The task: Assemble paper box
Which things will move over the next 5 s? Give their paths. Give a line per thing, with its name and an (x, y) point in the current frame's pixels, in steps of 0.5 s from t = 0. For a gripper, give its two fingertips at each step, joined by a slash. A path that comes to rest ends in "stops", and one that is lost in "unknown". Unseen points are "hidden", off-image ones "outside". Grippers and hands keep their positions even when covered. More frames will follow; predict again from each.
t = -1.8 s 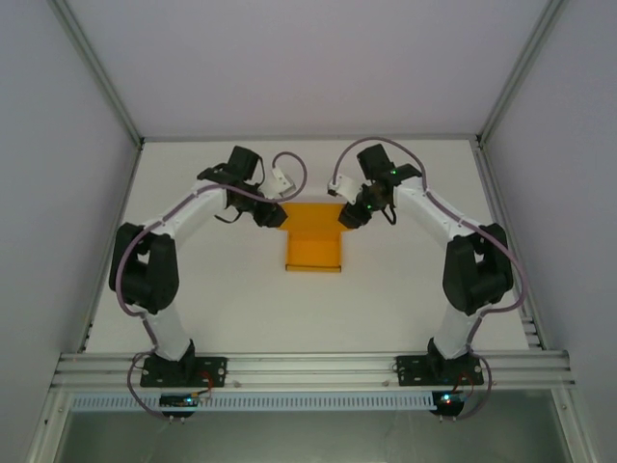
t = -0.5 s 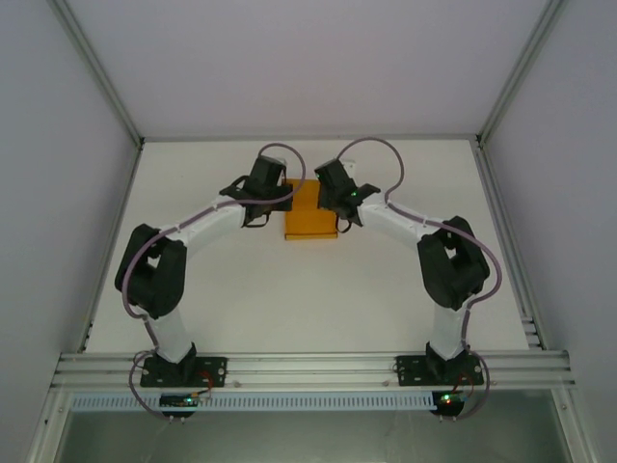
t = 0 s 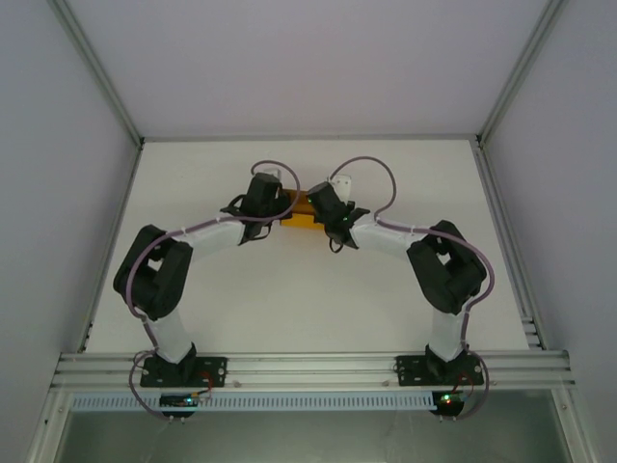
orange paper box: (306, 209) (301, 225) (299, 231) (300, 229) (302, 227) (302, 226) (300, 227) (299, 226) (305, 221) (310, 216) (342, 223)
robot's left gripper: (288, 198)/(289, 197) (281, 217)/(292, 216) (254, 223)/(286, 220) (248, 210)/(277, 199) (270, 217)/(291, 209) (276, 220)/(292, 215) (279, 220)/(288, 216) (275, 223)/(281, 218) (275, 222)/(281, 216) (283, 194)/(306, 201) (309, 216)/(328, 249)
robot's right gripper: (328, 203)/(328, 203) (323, 212)/(323, 212) (320, 222)/(322, 222) (319, 233)/(324, 232) (314, 239)/(327, 234) (316, 249)/(346, 235) (334, 229)/(363, 230) (311, 218)/(333, 228) (306, 214)/(314, 221) (323, 204)/(330, 211) (359, 211)/(364, 223)

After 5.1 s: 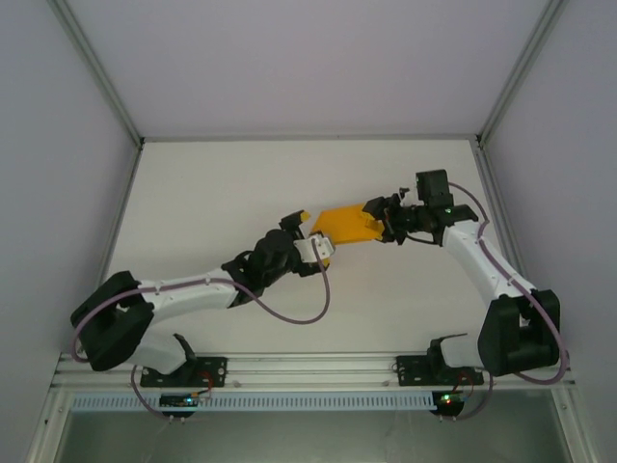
orange paper box: (347, 225) (345, 225) (339, 228) (320, 242) (316, 252) stops
robot's left gripper: (310, 215)/(328, 247) (314, 219)/(324, 238) (308, 222)/(316, 236) (293, 245)/(296, 258) (294, 245)/(296, 257) (294, 243)/(297, 255) (296, 241)/(299, 253) (297, 240)/(301, 252) (296, 231)/(305, 253) (282, 219)/(298, 243) (286, 233)/(286, 233)
robot's right gripper: (358, 213)/(364, 225) (356, 213)/(361, 227) (357, 202)/(367, 226) (357, 196)/(384, 185) (339, 238)/(354, 219) (338, 230)/(341, 228) stops

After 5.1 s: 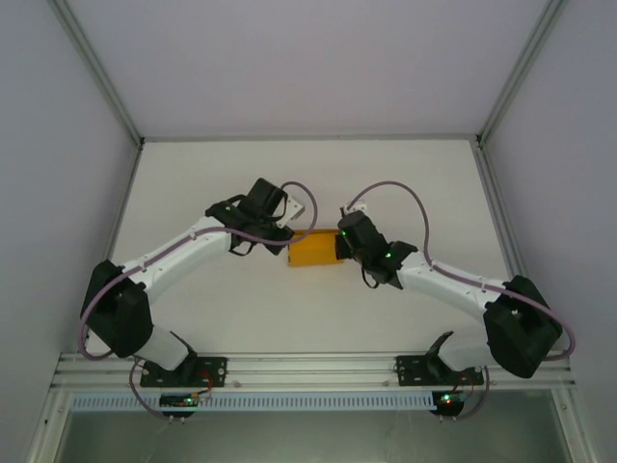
robot's left gripper: (287, 232)/(288, 232) (288, 235)/(289, 235) (289, 247)/(290, 247) (292, 243)/(293, 244) (292, 243)/(293, 243) (276, 242)/(294, 245) (272, 229)/(299, 227) (289, 239)/(294, 237) (292, 236)/(292, 236) (281, 227)/(295, 225) (243, 204)/(276, 202)
robot's right gripper: (341, 232)/(341, 232) (339, 236)/(339, 236) (339, 239)/(340, 239) (325, 245)/(355, 238) (337, 228)/(366, 227) (337, 227)/(355, 231) (337, 232)/(354, 235) (338, 237)/(345, 238) (340, 236)/(344, 236) (334, 230)/(343, 230) (316, 222)/(341, 202)

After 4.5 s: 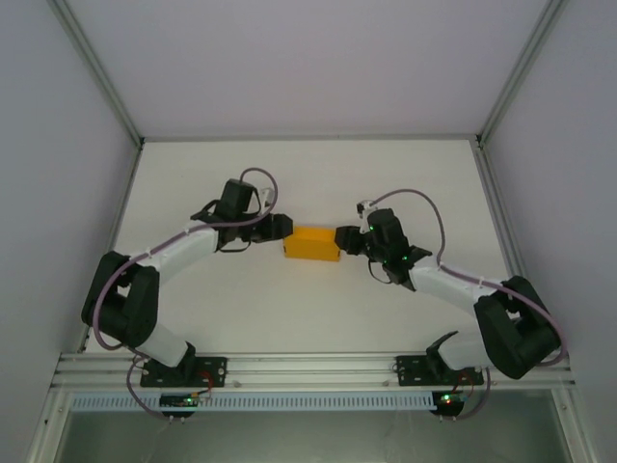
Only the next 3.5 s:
robot's left gripper: (281, 228)/(295, 225) (244, 204)/(277, 202) (208, 226)/(243, 221) (206, 228)/(241, 222) (200, 228)/(236, 221) (169, 230)/(204, 222) (167, 223)/(201, 218) (169, 219)/(202, 214)
robot's right gripper: (334, 230)/(343, 230) (317, 222)/(342, 202) (308, 245)/(314, 224) (311, 242)/(312, 223) (321, 272)/(321, 237) (395, 217)/(430, 208) (403, 224)/(434, 223) (402, 218)/(432, 217)

